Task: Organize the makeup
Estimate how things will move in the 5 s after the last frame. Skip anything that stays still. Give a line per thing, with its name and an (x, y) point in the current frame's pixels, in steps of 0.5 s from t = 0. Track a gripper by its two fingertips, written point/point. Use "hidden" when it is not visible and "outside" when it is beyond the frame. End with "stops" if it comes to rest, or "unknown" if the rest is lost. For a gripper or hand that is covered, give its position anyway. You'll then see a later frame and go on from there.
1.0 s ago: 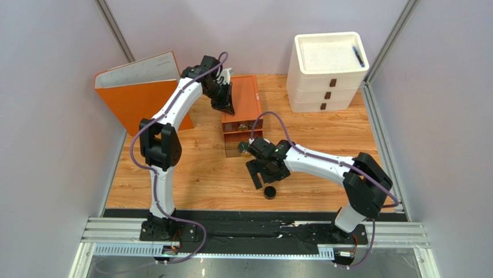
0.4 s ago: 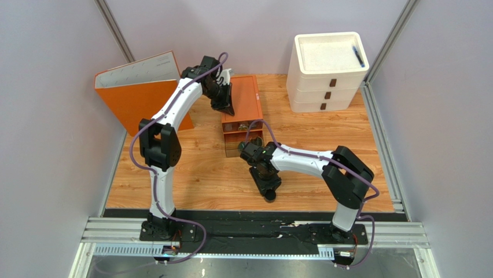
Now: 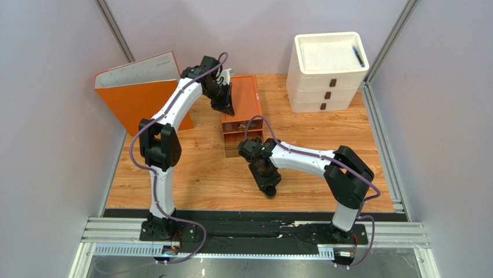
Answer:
small round black makeup jar: (270, 192) (254, 161) (244, 145) (237, 146) (232, 146) (231, 146) (230, 139) hidden hidden hidden hidden
translucent drawer with gold knob: (243, 146) (243, 146) (243, 146) (243, 146) (243, 146) (243, 145) (243, 138) (243, 136) stops
robot's right gripper: (265, 190)/(272, 186) (249, 153)/(257, 150) (241, 136)/(248, 134) (237, 139)/(254, 134) (257, 150)/(257, 150) (248, 154)/(248, 154) (240, 141)/(240, 141) (243, 138)/(243, 138) (252, 147)/(252, 147) (248, 141)/(248, 141) (249, 142)/(249, 142)

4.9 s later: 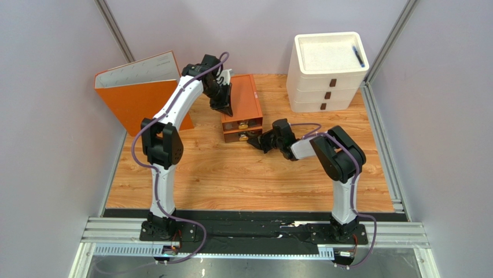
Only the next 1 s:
robot's left gripper: (232, 116)/(232, 116) (228, 112)/(228, 112) (213, 96)/(232, 97)
robot's right gripper: (248, 140)/(248, 140) (259, 148)/(259, 148) (275, 141)/(293, 149)

